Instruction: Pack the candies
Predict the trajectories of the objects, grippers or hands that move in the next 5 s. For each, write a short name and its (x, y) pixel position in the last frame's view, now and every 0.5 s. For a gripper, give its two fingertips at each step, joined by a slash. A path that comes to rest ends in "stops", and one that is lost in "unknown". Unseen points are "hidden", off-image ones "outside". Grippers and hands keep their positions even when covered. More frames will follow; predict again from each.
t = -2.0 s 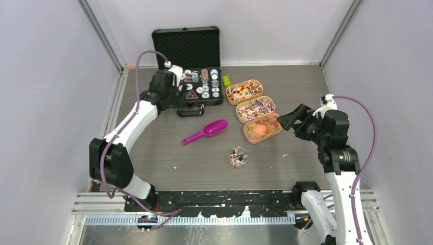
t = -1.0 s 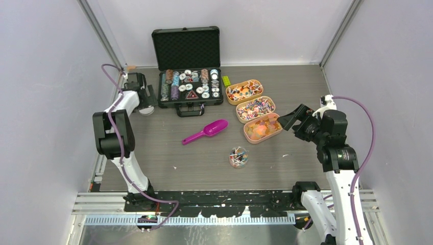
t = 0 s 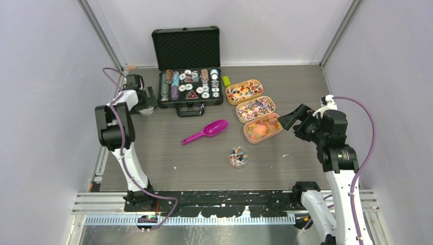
round silver lid: (146, 108) (145, 108) (144, 112) (156, 114) (179, 121) (202, 141) (230, 156) stops
robot's left gripper: (138, 112)/(154, 107) (138, 111)/(153, 106) (137, 117)/(153, 112) (139, 112)/(156, 108) (170, 119)/(187, 122) (191, 139)/(206, 148) (217, 151)/(230, 165) (227, 147)/(240, 162) (227, 149)/(239, 163) (226, 148)/(240, 164) (226, 145)/(240, 161)
robot's right gripper: (280, 118)/(294, 126) (280, 118)/(294, 126) (276, 123)/(290, 130) (266, 139)/(274, 146) (250, 148)/(255, 151) (241, 150)/(244, 152) (247, 141)/(259, 147) (277, 136)/(288, 144) (288, 137)/(300, 146) stops

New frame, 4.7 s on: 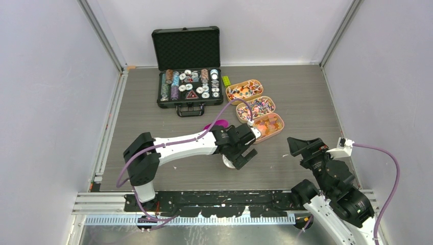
robot's left gripper: (226, 148)/(240, 164) (221, 132)/(237, 147) (208, 151)/(219, 155) (219, 158)/(226, 159) (223, 158)/(228, 159) (224, 156)/(230, 158) (220, 153)/(229, 155) (223, 151)/(229, 153) stops
robot's right gripper: (288, 137)/(300, 146) (278, 138)/(289, 145) (248, 143)/(256, 147) (239, 150)/(245, 152) (239, 153)/(245, 154) (241, 152)/(245, 153) (242, 152)/(246, 152) (242, 153)/(246, 153) (242, 152)/(246, 153) (242, 150)/(245, 151) (241, 148)/(243, 149)

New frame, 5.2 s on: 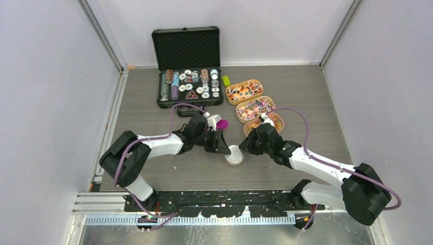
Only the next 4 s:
robot's left gripper: (225, 152)/(230, 153) (220, 154)/(229, 155) (224, 156)/(229, 156) (222, 153)/(226, 153) (223, 149)/(226, 149) (220, 139)/(230, 140) (196, 109)/(215, 117) (174, 118)/(194, 126) unknown
robot's right gripper: (240, 147)/(242, 147) (243, 143)/(250, 144) (242, 153)/(244, 154) (240, 149)/(242, 151) (240, 151)/(242, 152) (243, 152)/(254, 158) (270, 125)/(287, 129) (288, 128)/(304, 132) unknown

